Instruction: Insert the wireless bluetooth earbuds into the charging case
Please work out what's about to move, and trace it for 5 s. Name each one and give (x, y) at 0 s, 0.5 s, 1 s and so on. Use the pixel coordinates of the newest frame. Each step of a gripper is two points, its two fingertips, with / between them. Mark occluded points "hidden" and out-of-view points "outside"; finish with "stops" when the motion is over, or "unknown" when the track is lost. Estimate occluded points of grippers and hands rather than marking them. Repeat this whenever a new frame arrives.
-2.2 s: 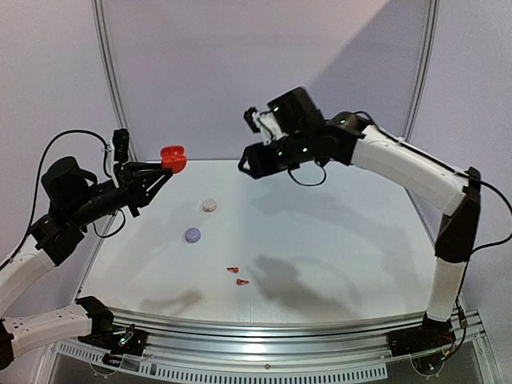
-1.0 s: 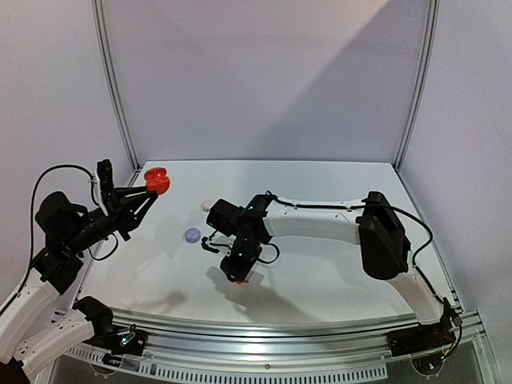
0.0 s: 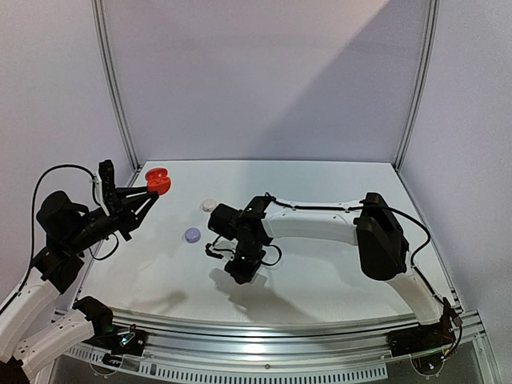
red charging case: (158, 182) (158, 182) (158, 182) (157, 180) (159, 168) (160, 150) (156, 142) stops
red earbud: hidden hidden hidden hidden (203, 116) (169, 105) (161, 122) (157, 131) (156, 132) (157, 130) (161, 127)
robot's left gripper: (154, 189)/(157, 194) (154, 189)/(157, 194) (154, 190)/(157, 194) (153, 188)/(156, 192) (156, 177)/(160, 182) (155, 157)/(161, 162) (152, 149)/(158, 154) stops
robot's right gripper: (240, 282)/(242, 278) (244, 286)/(248, 280) (244, 284)/(246, 281) (228, 243)/(230, 240) (202, 124)/(206, 124) (166, 109)/(170, 109) (158, 124)/(162, 123) (155, 135)/(159, 135) (155, 135)/(159, 134) (155, 129)/(159, 128) (159, 132)/(163, 131)

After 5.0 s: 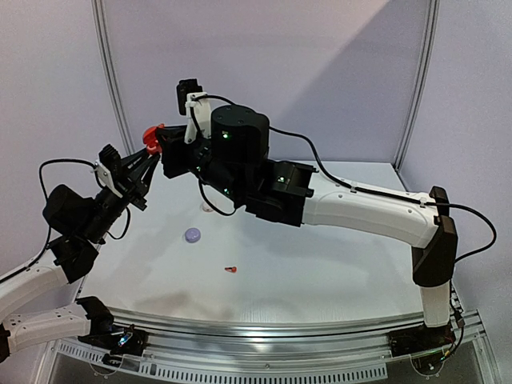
red charging case: (154, 140) (155, 140) (154, 139) (152, 140) (147, 145) (143, 149) (144, 151) stops
red earbud: (161, 127) (162, 130) (161, 133) (156, 137) (149, 142) (146, 146) (148, 147) stops
robot's left gripper: (152, 149)/(158, 154) (152, 149)/(158, 154) (151, 148)/(157, 153) (151, 148)/(157, 153) (143, 155)/(148, 158) (139, 159)/(145, 161) (141, 160)/(146, 163) stops
robot's right gripper: (159, 131)/(163, 131) (159, 134)/(163, 133) (160, 137)/(164, 136) (160, 136)/(170, 135) (186, 99)/(203, 97) (210, 219)/(225, 215) (208, 249)/(216, 247) (215, 263)/(221, 261) (224, 269)/(229, 267) (230, 282)/(233, 279) (224, 268)/(228, 266)

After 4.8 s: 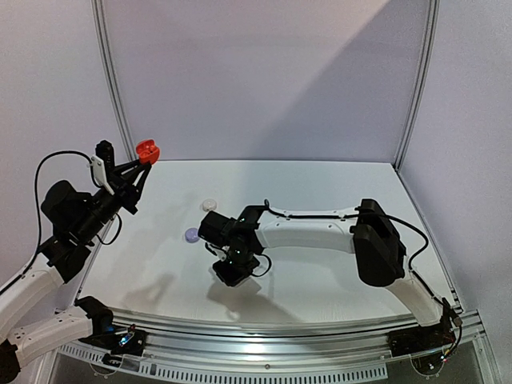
robot's right gripper: (229, 282)/(233, 280) (234, 249)/(240, 248) (238, 265)/(244, 264) (242, 273)/(247, 272) (236, 275)/(241, 273) (232, 276)/(237, 275) (230, 272)/(237, 271) (238, 274)/(238, 274) (235, 272)/(235, 272) stops

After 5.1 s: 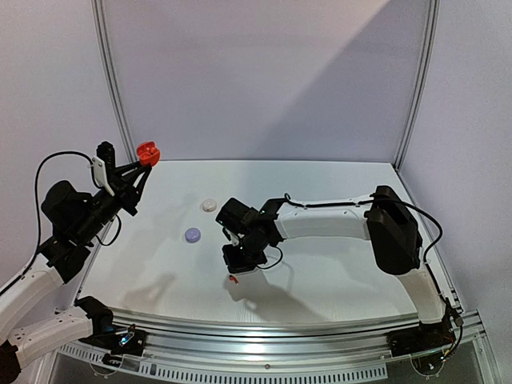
red earbud: (234, 279) (234, 279) (231, 282) (228, 287) (226, 290) (226, 290) hidden hidden hidden hidden hidden
robot's right gripper: (233, 271)/(233, 271) (232, 273)/(232, 273) (229, 277)/(229, 277) (228, 286)/(228, 286) (226, 287)/(233, 284) (213, 284)/(222, 275) (221, 292)/(225, 287) (223, 291)/(226, 288) (274, 266)/(276, 264) (305, 261)/(307, 259) (297, 262)/(301, 260)

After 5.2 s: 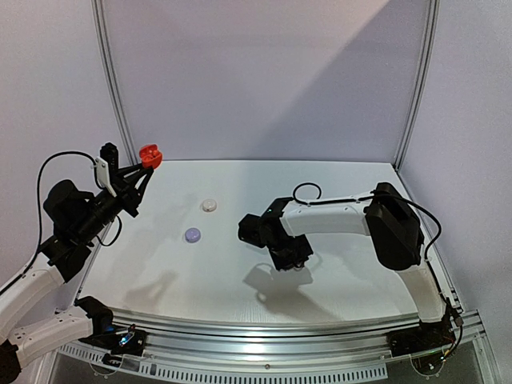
red earbud: hidden (298, 265) (290, 269) (285, 273) (279, 276) (278, 276) (278, 276) (269, 286) (268, 288) (268, 289) (264, 288)
robot's right gripper: (296, 262)/(301, 260) (290, 261)/(295, 259) (285, 265)/(289, 263) (279, 269)/(284, 267) (264, 272)/(275, 268) (276, 249)/(279, 247) (283, 268)/(283, 268) (273, 284)/(273, 284) (277, 289)/(283, 288) (267, 284)/(272, 285) (266, 285)/(270, 286)

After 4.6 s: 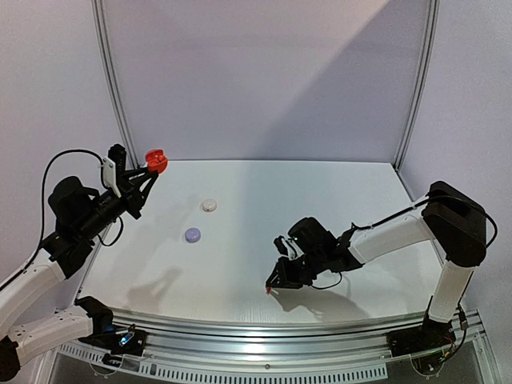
red earbud: (161, 158) (161, 158) (161, 158) (161, 158) (161, 158) (161, 158) (163, 160) (171, 161) hidden hidden hidden
red earbud: (268, 289) (263, 287) (258, 286) (251, 282) hidden hidden hidden (204, 122) (161, 133) (150, 141) (154, 146)
robot's left gripper: (151, 169)/(156, 172) (151, 169)/(156, 173) (151, 169)/(156, 173) (151, 169)/(156, 173) (151, 169)/(156, 173) (152, 170)/(156, 173) (153, 170)/(157, 173) (162, 170)/(165, 175) stops
robot's right gripper: (268, 284)/(271, 285) (265, 285)/(269, 286) (256, 282)/(260, 282) (250, 279)/(254, 278) (244, 280)/(249, 278) (245, 283)/(249, 281) (250, 266)/(254, 264) (218, 127)/(222, 124) (148, 130)/(151, 125) (148, 147)/(151, 142) (153, 151)/(156, 146)

